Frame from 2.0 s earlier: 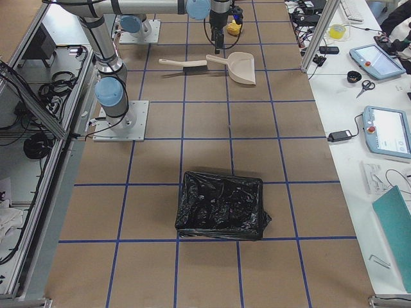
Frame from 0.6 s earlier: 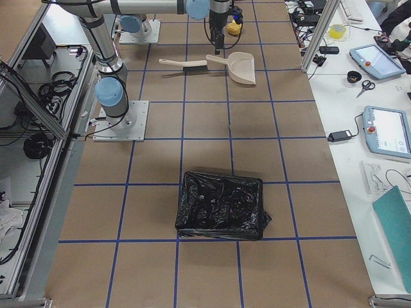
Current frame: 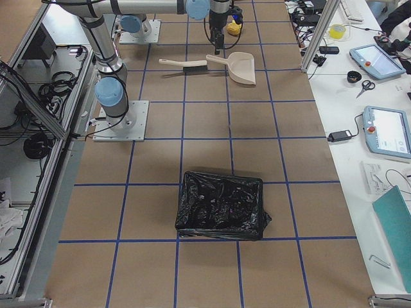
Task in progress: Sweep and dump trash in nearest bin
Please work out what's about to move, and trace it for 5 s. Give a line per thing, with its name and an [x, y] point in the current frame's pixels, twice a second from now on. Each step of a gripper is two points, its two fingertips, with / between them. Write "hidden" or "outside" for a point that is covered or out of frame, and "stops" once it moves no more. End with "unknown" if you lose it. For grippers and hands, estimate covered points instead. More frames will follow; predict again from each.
beige dustpan: [238, 67] [238, 67] [238, 67] [238, 67] [238, 67] [238, 67] [238, 67] [238, 67] [238, 67] [247, 59] [257, 50]
robot's left gripper: outside outside/[225, 0] outside/[237, 4] [247, 10]/[247, 18] [247, 31]/[246, 39] [237, 48]/[235, 57] [223, 55]/[220, 63] [217, 57]/[213, 65] [215, 59]/[212, 66] [216, 59]/[215, 62] [233, 43]/[232, 46]
robot's right gripper: [213, 42]/[217, 54] [213, 43]/[217, 55] [206, 42]/[210, 54] [186, 41]/[188, 54] [175, 46]/[177, 57] [175, 53]/[177, 64] [175, 56]/[177, 65] [172, 58]/[174, 67] [170, 61]/[171, 66] stops

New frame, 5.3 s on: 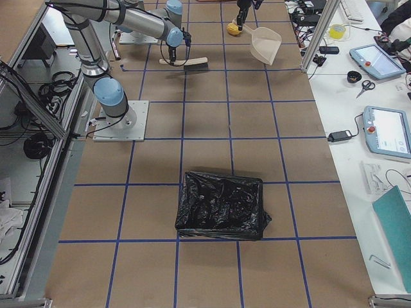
beige hand brush with black bristles: [189, 64] [196, 56] [203, 49] [215, 44] [222, 41] [226, 40] [230, 39] [231, 36] [231, 32] [230, 28] [229, 24]
beige dustpan: [264, 44] [257, 25] [251, 7] [241, 3] [237, 5] [236, 8] [234, 11] [234, 13] stops
robot's left gripper: [241, 29]/[239, 32] [245, 6]/[243, 9] outside outside outside outside outside outside stops
robot's right gripper: [171, 62]/[172, 65] [174, 54]/[174, 57] [183, 48]/[183, 51] [196, 41]/[197, 44] [207, 41]/[208, 43] [213, 39]/[213, 42] [216, 36]/[216, 39] [215, 31]/[215, 33] [214, 28]/[214, 31] [215, 25]/[214, 28] [214, 20]/[214, 23]

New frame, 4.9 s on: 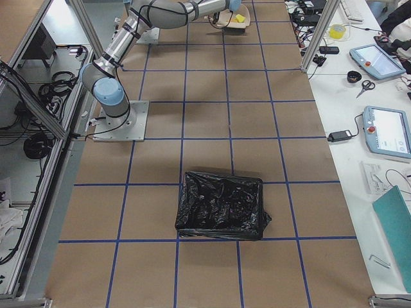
beige hand brush with black bristles: [229, 25] [230, 19] [230, 15] [230, 11] [229, 13] [228, 26] [226, 40] [218, 47] [208, 52] [199, 60] [198, 61]
beige dustpan: [234, 15] [234, 15] [234, 15] [233, 15] [235, 14] [239, 10] [243, 6] hidden hidden hidden hidden
yellow sponge piece: [240, 19] [240, 13] [240, 12] [240, 11] [240, 10] [242, 6] [244, 3] hidden hidden hidden hidden
orange-yellow lump of trash: hidden hidden hidden hidden [234, 14] [237, 10] [240, 6] hidden hidden hidden hidden
robot's right gripper: [214, 22]/[214, 25] [213, 16]/[213, 19] [212, 15]/[212, 19] [212, 7]/[212, 10] [211, 6]/[211, 10] [215, 16]/[215, 19] [212, 35]/[212, 37] [202, 45]/[202, 47] [191, 50]/[190, 52] [182, 57]/[181, 60] [181, 60]/[181, 63]

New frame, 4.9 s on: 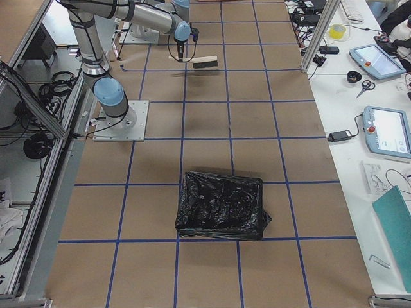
beige dustpan: hidden hidden hidden hidden hidden hidden hidden [268, 3] [265, 17] [261, 32] [258, 45]
robot's left gripper: outside outside outside outside outside outside outside outside [244, 1]/[243, 4] [239, 18]/[238, 21] [232, 38]/[231, 41]
robot's right gripper: [181, 60]/[181, 62] [180, 62]/[180, 64] [179, 64]/[179, 67] [180, 64]/[180, 67] [181, 62]/[181, 66] [180, 60]/[181, 65] [181, 49]/[183, 57] [193, 40]/[196, 49] [210, 37]/[214, 47] [221, 39]/[225, 51] [224, 36]/[228, 49]

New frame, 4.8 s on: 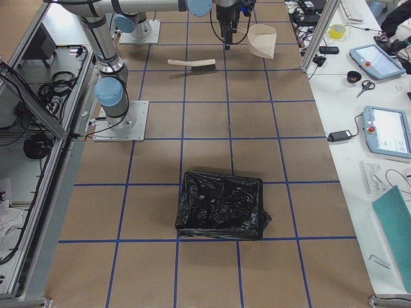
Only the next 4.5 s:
beige dustpan: [259, 40] [255, 51] [251, 62] [248, 66] [247, 68] stops
robot's left gripper: [235, 30]/[234, 33] [229, 46]/[228, 49] [227, 54]/[226, 58] [224, 58]/[224, 62] [222, 60]/[222, 64] [224, 54]/[223, 62] [232, 41]/[231, 49] [238, 12]/[238, 20] outside outside

